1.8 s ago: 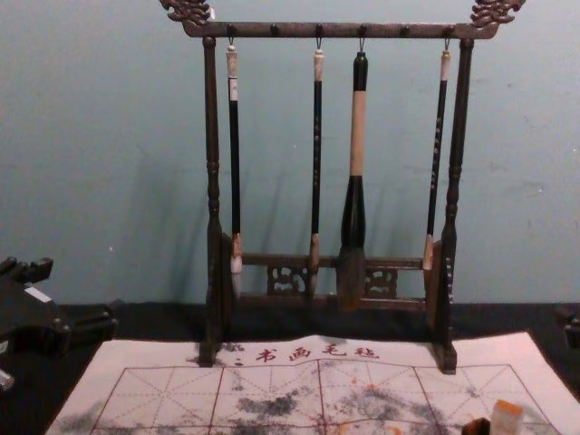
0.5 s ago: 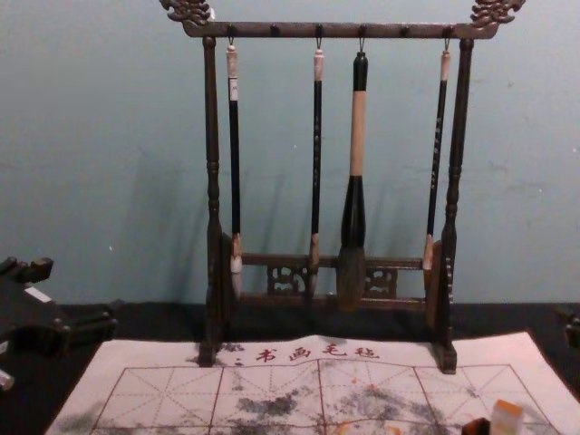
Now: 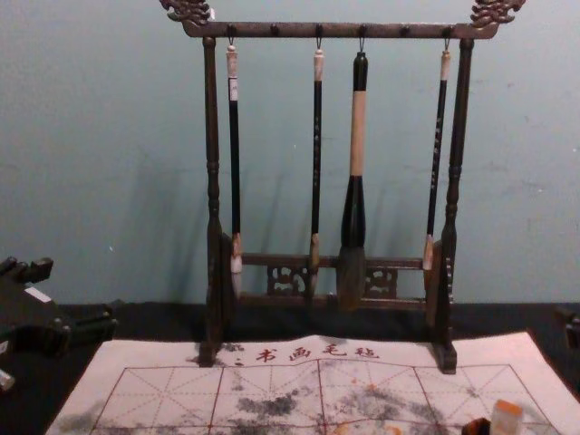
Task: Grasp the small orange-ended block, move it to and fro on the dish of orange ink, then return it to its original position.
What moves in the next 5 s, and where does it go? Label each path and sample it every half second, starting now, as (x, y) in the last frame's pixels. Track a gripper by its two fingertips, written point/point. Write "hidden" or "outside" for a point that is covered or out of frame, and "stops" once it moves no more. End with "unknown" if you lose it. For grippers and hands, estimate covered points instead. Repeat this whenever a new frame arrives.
right gripper: (559, 315)/(569, 335) (556, 279)/(573, 300) (531, 357)/(560, 383) (524, 387)/(539, 421) (529, 387)/(512, 427) (535, 386)/(486, 433) (535, 386)/(482, 433) (534, 387)/(484, 433) (529, 392)/(492, 430) (525, 398)/(500, 425) (520, 403)/(507, 421)

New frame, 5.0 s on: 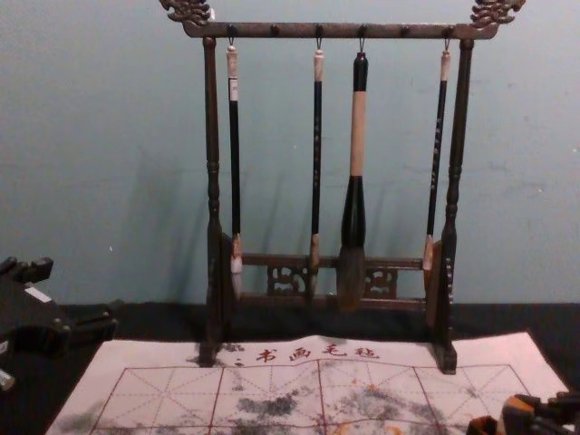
small orange-ended block: (507, 430) (504, 427) (503, 418) (508, 380) (487, 353) (431, 393) (390, 429) hidden hidden hidden (347, 433)
right gripper: (520, 403)/(507, 421) (517, 399)/(504, 416) (516, 389)/(503, 406) (523, 346)/(510, 362) (503, 319)/(490, 334) (446, 358)/(432, 380) (396, 411)/(386, 427) (376, 432)/(366, 433) (361, 433)/(351, 433) (345, 433)/(335, 433) (352, 421)/(342, 433)

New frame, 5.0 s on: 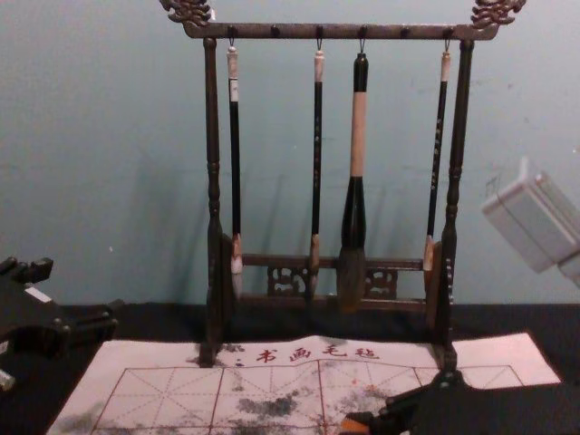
small orange-ended block: (347, 433) (371, 433) hidden hidden (348, 433) (369, 433) hidden hidden (340, 433) (363, 433) (374, 433)
right gripper: (352, 421)/(342, 433) (373, 420)/(365, 433) (365, 433)/(356, 433) (353, 433)/(343, 433) (356, 421)/(346, 433) (373, 416)/(364, 433) (365, 428)/(356, 433) (350, 433)/(341, 433) (344, 426)/(334, 433) (368, 409)/(358, 430) (381, 425)/(372, 433)

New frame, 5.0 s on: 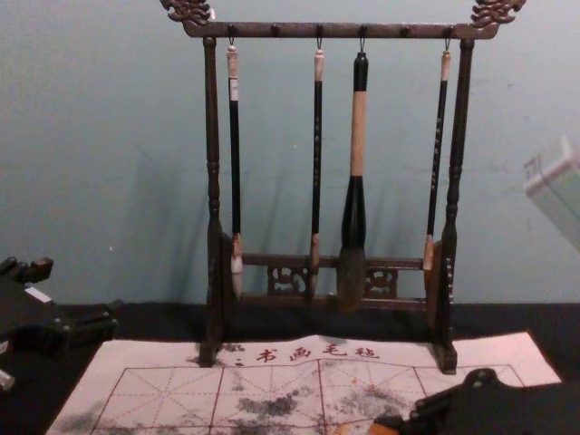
small orange-ended block: (374, 433) hidden hidden (353, 433) (358, 433) (363, 433) (368, 433) hidden (344, 433) (363, 432) (392, 423)
right gripper: (381, 425)/(372, 433) (366, 433)/(357, 433) (364, 425)/(354, 433) (361, 415)/(351, 433) (365, 419)/(355, 433) (370, 425)/(361, 433) (371, 431)/(362, 433) (356, 433)/(347, 433) (353, 428)/(344, 433) (369, 411)/(359, 426) (395, 390)/(385, 412)

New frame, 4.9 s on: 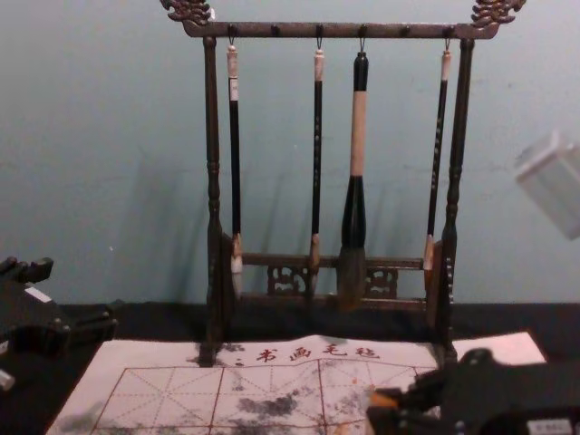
small orange-ended block: (379, 430) (443, 394) (496, 369) (502, 387) (506, 406) (497, 424) (496, 429) (496, 431) (497, 427) (506, 430) (508, 430)
right gripper: (382, 398)/(372, 421) (449, 361)/(437, 380) (504, 334)/(491, 351) (510, 353)/(498, 370) (513, 371)/(501, 390) (505, 393)/(493, 411) (503, 399)/(491, 418) (502, 402)/(490, 421) (503, 397)/(480, 428) (507, 388)/(471, 433) (510, 367)/(468, 417)

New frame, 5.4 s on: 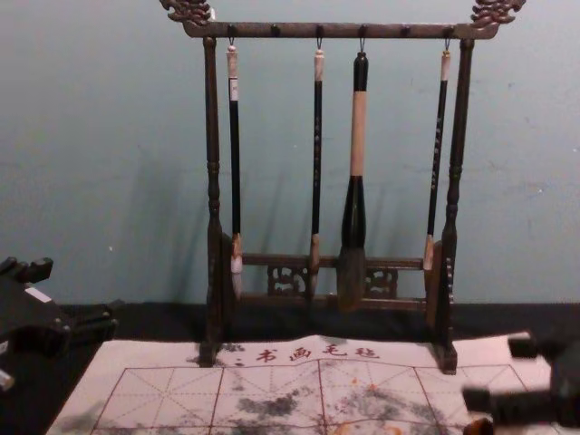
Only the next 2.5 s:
right gripper: (512, 347)/(467, 399) (578, 255)/(510, 286) (572, 321)/(543, 348) (565, 388)/(575, 410) stops

